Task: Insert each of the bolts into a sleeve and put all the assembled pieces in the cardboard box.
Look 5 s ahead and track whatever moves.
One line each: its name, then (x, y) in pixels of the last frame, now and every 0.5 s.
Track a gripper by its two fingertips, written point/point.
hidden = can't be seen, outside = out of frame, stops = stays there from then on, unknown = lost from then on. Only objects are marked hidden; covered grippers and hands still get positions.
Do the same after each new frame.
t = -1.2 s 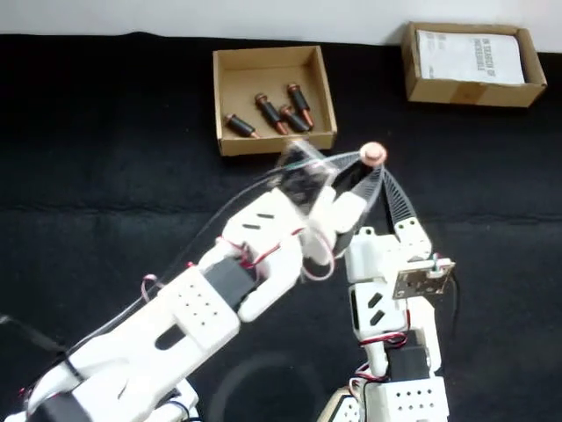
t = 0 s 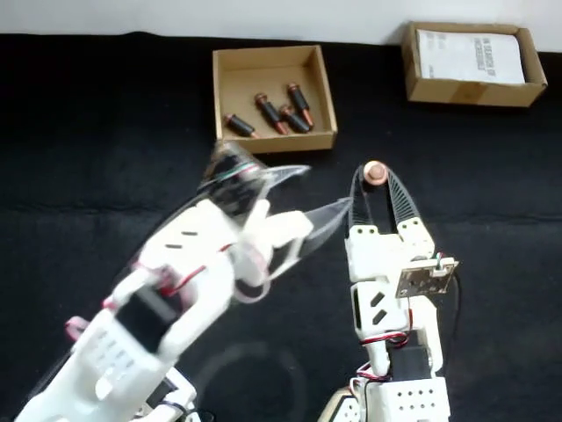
copper bolt in black sleeve: (374, 177) (393, 158) (380, 92) hidden hidden hidden hidden hidden hidden (252, 120) (252, 120)
left gripper: (310, 168)/(353, 200) (198, 184)/(211, 192) (152, 204)/(157, 205) (147, 222)/(152, 223) (147, 239)/(153, 240) (148, 252)/(154, 253) (146, 252)/(152, 253) (144, 252)/(151, 253) stops
right gripper: (361, 165)/(387, 167) (378, 143)/(408, 146) (361, 80)/(394, 82) (336, 71)/(365, 68) (311, 77)/(334, 70) (287, 85)/(305, 73) (269, 101)/(286, 87) (258, 119)/(275, 100) (275, 106)/(297, 86) (298, 85)/(327, 67) (337, 148)/(369, 138)

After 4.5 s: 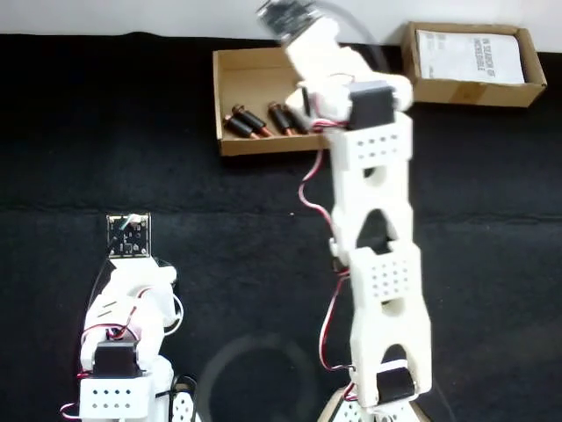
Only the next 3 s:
left gripper: (140, 252)/(147, 253) (141, 253)/(147, 254) (141, 254)/(147, 255) (142, 255)/(148, 256) (140, 258)/(146, 259) (145, 261)/(151, 262) (151, 263)/(157, 264)
right gripper: (298, 85)/(327, 67) (337, 148)/(369, 138) (375, 211)/(412, 209) (387, 259)/(423, 264) (372, 287)/(396, 292) (374, 300)/(391, 301) (372, 300)/(389, 301)

